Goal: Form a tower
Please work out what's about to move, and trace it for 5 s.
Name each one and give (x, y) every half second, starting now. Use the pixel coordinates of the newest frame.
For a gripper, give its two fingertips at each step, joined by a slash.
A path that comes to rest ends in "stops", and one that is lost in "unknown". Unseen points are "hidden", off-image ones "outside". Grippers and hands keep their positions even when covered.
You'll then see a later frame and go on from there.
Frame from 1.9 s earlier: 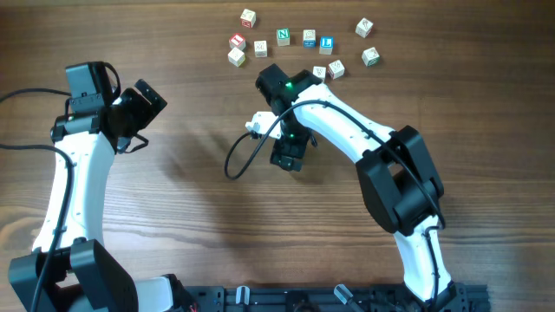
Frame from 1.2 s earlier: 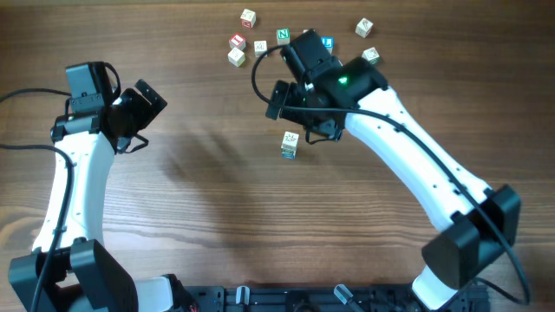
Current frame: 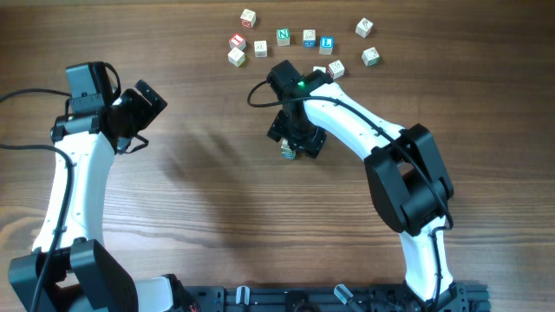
blue letter block: (289, 151) (290, 152) (292, 153) (293, 153) (301, 150) stops
white picture block with green side: (290, 142) (291, 144) (294, 146) (294, 146) (301, 142) stops
robot's left gripper: (131, 130)/(160, 100) (131, 130)/(160, 100) (131, 130)/(160, 100) (131, 130)/(160, 100) (131, 130)/(160, 100) (131, 130)/(160, 100) (131, 130)/(160, 100) (131, 130)/(160, 100) (131, 130)/(160, 100) (141, 126)/(166, 102) (182, 118)/(210, 101)
robot's right gripper: (281, 141)/(307, 153) (287, 143)/(304, 151) (289, 145)/(302, 151) (290, 147)/(301, 151) (295, 145)/(306, 147) (299, 144)/(310, 144) (298, 145)/(310, 145) (288, 144)/(319, 145) (290, 148)/(328, 145) (292, 100)/(330, 100) (365, 78)/(372, 80)

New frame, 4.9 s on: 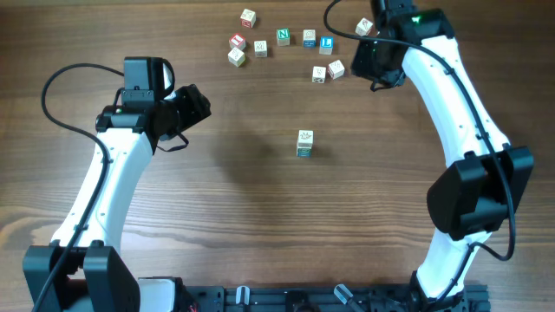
robot's right gripper: (361, 71)/(374, 76) (351, 87)/(366, 91) (311, 93)/(311, 93) (303, 103)/(304, 103) (305, 116)/(305, 116) (305, 123)/(305, 123) (303, 124)/(303, 124) stops

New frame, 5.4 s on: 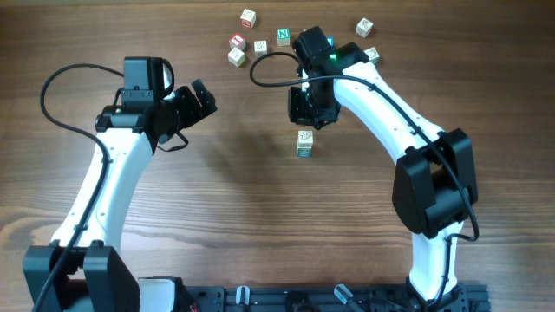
white block with red side: hidden (336, 69) hidden hidden (383, 82) hidden hidden hidden hidden hidden hidden
robot's right gripper: (298, 122)/(300, 122) (311, 53)/(348, 61) (333, 65)/(350, 62) (340, 74)/(349, 73) (387, 90)/(400, 90) (304, 133)/(315, 133) (301, 134)/(312, 133) (296, 132)/(307, 132) (308, 126)/(320, 126) (305, 130)/(316, 131) (301, 130)/(312, 130)

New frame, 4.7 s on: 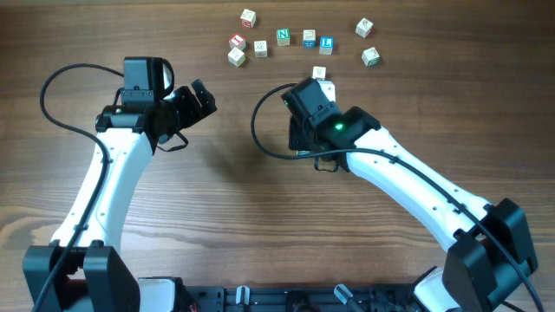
robot's right gripper: (302, 130)/(313, 130) (301, 130)/(312, 130) (302, 131)/(312, 131) (301, 131)/(312, 131) (299, 132)/(314, 132) (295, 132)/(318, 132) (310, 65)/(351, 70) (303, 65)/(339, 69) (307, 75)/(331, 78) (314, 71)/(326, 72) (333, 59)/(345, 60)

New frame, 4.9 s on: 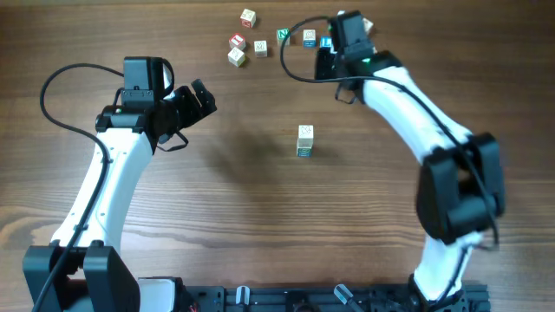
robot's right gripper: (323, 62)/(334, 63) (303, 111)/(316, 111) (302, 122)/(314, 123) (300, 123)/(313, 124) (299, 123)/(315, 124) (295, 126)/(316, 127) (299, 129)/(313, 130) stops

